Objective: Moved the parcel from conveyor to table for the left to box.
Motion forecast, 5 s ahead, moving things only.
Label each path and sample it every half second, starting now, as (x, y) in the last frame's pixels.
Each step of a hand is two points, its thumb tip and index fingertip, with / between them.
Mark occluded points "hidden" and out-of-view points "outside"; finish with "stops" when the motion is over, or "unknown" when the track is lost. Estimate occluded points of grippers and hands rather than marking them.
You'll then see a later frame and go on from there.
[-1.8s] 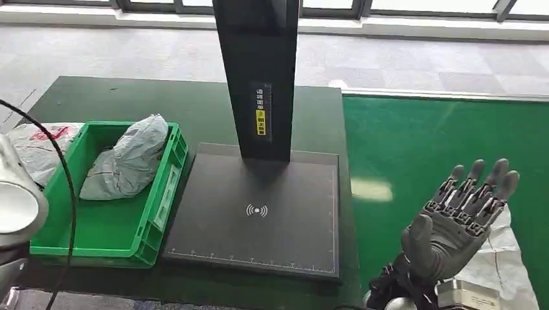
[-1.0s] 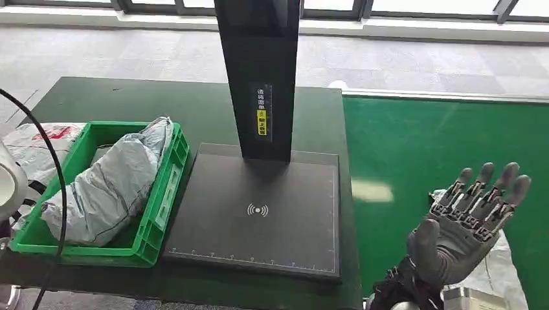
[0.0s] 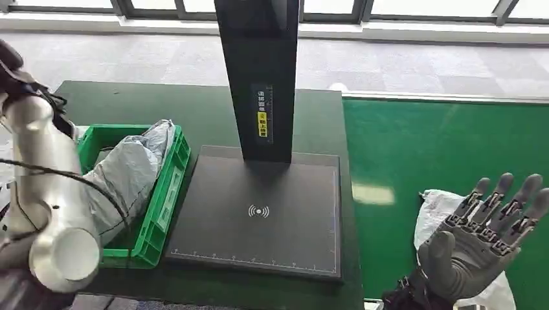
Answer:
grey mailer bag with red print: (461, 253) (456, 252) (450, 251) (445, 250) (442, 250) (436, 250) (431, 250) (429, 249) (426, 248) (425, 247) (400, 225)
left robot hand: outside outside (135, 161)/(72, 125) (180, 200)/(133, 154) (222, 236)/(184, 164) (234, 248)/(208, 166) (246, 252)/(222, 170) (251, 252)/(229, 172) (253, 253)/(231, 173) (257, 249)/(235, 172) (257, 249)/(234, 172)
right robot hand: (445, 235)/(485, 180) (445, 235)/(485, 182) (444, 236)/(486, 184) (423, 237)/(468, 191) (394, 211)/(453, 182) (432, 198)/(483, 159) (438, 216)/(473, 192) (427, 226)/(455, 212) (423, 226)/(449, 213) (419, 221)/(442, 210) (401, 195)/(422, 186)

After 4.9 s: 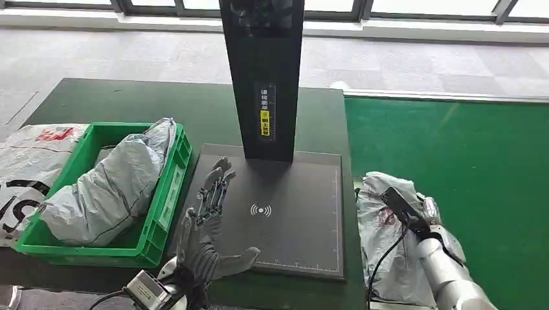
grey mailer bag with red print: (406, 239) (377, 171) (332, 136) (282, 162) (251, 214) (246, 216) (249, 224) stops
left robot hand: (257, 250)/(234, 173) (256, 245)/(231, 169) (259, 243)/(234, 167) (266, 244)/(241, 167) (271, 244)/(245, 168) (268, 259)/(244, 174) (232, 265)/(238, 173) (225, 243)/(220, 164) (226, 223)/(207, 157) (251, 224)/(229, 167) (259, 234)/(254, 185)
right robot hand: (403, 206)/(423, 196) (392, 152)/(419, 147) (355, 120)/(384, 111) (301, 136)/(324, 126) (262, 176)/(282, 164) (259, 176)/(274, 144) (260, 196)/(284, 134) (360, 221)/(429, 165) (444, 243)/(547, 191) (455, 250)/(548, 191) (453, 249)/(547, 192)

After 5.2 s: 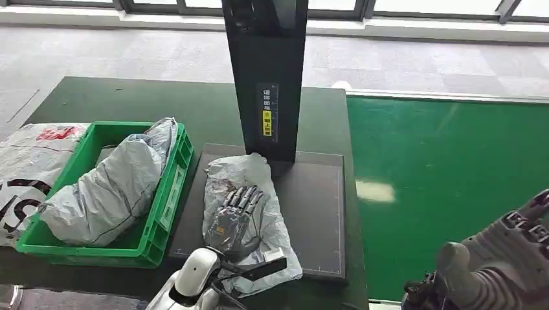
grey mailer bag with red print: (250, 224) (251, 225) (253, 225) (241, 215) (231, 207) (240, 212) (249, 215) (252, 215) (253, 209) (251, 202) (245, 197)
left robot hand: (259, 239)/(262, 193) (261, 240)/(268, 202) (263, 242)/(274, 212) (254, 232)/(265, 206) (247, 222)/(257, 195) (254, 224)/(264, 194) (260, 227)/(271, 192) (262, 234)/(275, 188) (265, 233)/(274, 191) (263, 229)/(274, 196) (261, 219)/(270, 193)
right robot hand: (451, 247)/(546, 194) (450, 246)/(546, 190) (449, 244)/(546, 186) (449, 239)/(545, 179) (450, 236)/(544, 175) (454, 238)/(545, 179) (456, 240)/(546, 182) (456, 240)/(546, 182) (455, 238)/(546, 179) (450, 234)/(543, 170) (451, 235)/(543, 172)

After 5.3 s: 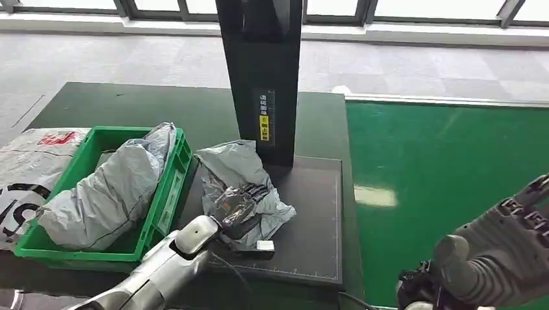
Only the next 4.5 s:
grey mailer bag with red print: (243, 195) (225, 176) (145, 147) (68, 143) (54, 150) (72, 153) (93, 158) (100, 156) (115, 154) (126, 157)
left robot hand: (260, 218)/(269, 191) (241, 202)/(233, 161) (173, 183)/(140, 133) (84, 160)/(49, 131) (74, 146)/(46, 131) (113, 153)/(87, 132) (138, 166)/(117, 144) (139, 161)/(117, 138) (134, 154)/(109, 125) (124, 154)/(100, 122)
right robot hand: (452, 240)/(545, 179) (455, 249)/(547, 183) (456, 253)/(548, 185) (456, 253)/(548, 185) (453, 250)/(546, 179) (447, 245)/(544, 169) (441, 242)/(545, 162) stops

